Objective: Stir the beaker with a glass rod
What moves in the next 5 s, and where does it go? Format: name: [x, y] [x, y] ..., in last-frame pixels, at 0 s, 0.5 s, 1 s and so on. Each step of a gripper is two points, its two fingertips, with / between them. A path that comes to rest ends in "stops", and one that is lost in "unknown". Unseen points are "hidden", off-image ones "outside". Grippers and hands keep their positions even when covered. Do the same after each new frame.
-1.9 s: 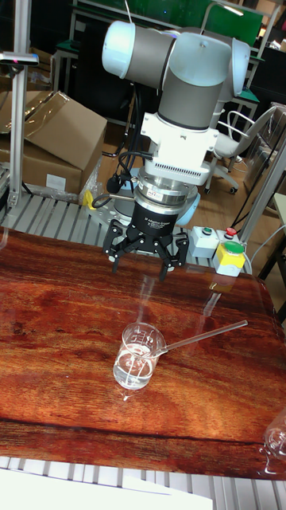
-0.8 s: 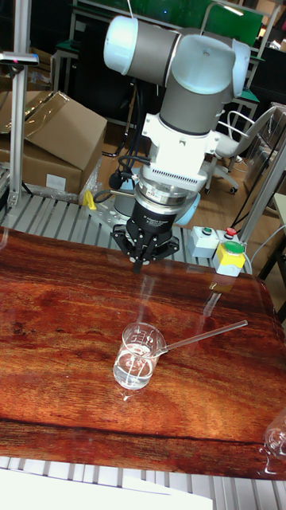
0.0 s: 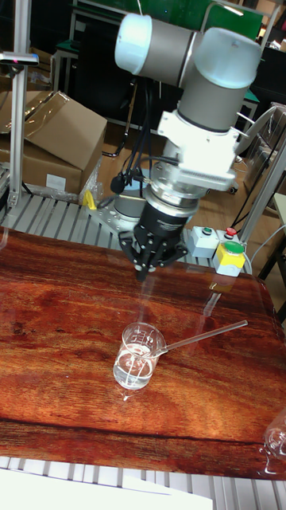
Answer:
black two-finger gripper: [139, 281]/[143, 281] [155, 291]/[158, 290] [167, 300]/[170, 299] [168, 305]/[171, 304] [174, 311]/[176, 310] [173, 317]/[176, 316] [167, 318]/[169, 317] [161, 319]/[163, 318] [162, 324]/[164, 322] [175, 333]/[177, 328] [188, 342]/[190, 334]

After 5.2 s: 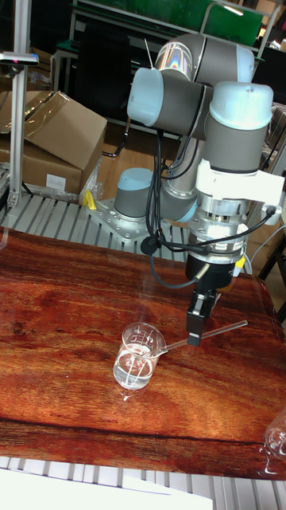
black two-finger gripper: [193, 345]/[196, 336] [198, 348]/[201, 337] [201, 349]/[204, 338] [202, 348]/[205, 337] [203, 347]/[205, 338] [202, 344]/[203, 339] [201, 341]/[202, 338] [199, 337]/[201, 335] [200, 339]/[202, 336] [199, 341]/[201, 338] [202, 342]/[204, 339]

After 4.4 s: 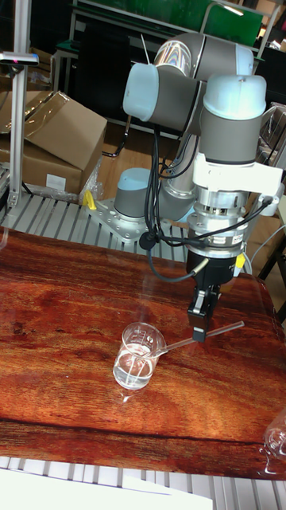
clear glass rod: [183, 344] [183, 344] [184, 343] [185, 344] [185, 343] [185, 340] [193, 334] [197, 329] [188, 324] [180, 322] [185, 326]
black two-finger gripper: [198, 341]/[200, 338] [201, 342]/[203, 339] [204, 343]/[206, 340] [207, 343]/[209, 340] [207, 342]/[209, 338] [206, 339]/[208, 336] [216, 330]/[219, 327] [220, 323]/[223, 320] [211, 317]/[214, 315] [203, 314]/[206, 312] [208, 319]/[211, 316]

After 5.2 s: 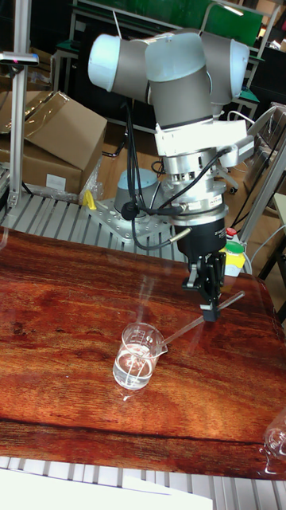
clear glass rod: [187, 328] [185, 324] [190, 329] [191, 330] [185, 329] [188, 334] [183, 330] [179, 327] [180, 329] [183, 330] [175, 330]
black two-finger gripper: [210, 321]/[214, 318] [208, 317]/[211, 314] [212, 322]/[215, 320] [213, 323]/[216, 321] [207, 322]/[210, 319] [209, 328]/[212, 325] [205, 324]/[208, 321] [201, 320]/[204, 317] [203, 323]/[206, 320] [206, 324]/[209, 321] [197, 323]/[200, 320]

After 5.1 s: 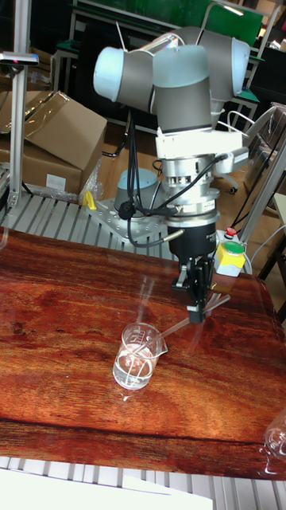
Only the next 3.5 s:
clear glass rod: [173, 329] [174, 333] [175, 337] [179, 339] [182, 341] [184, 343] stops
black two-finger gripper: [195, 322]/[198, 320] [196, 327]/[199, 325] [197, 331]/[200, 329] [201, 335]/[204, 332] [203, 336]/[207, 333] [204, 338]/[209, 333] [193, 325]/[197, 320] [176, 307]/[181, 304]

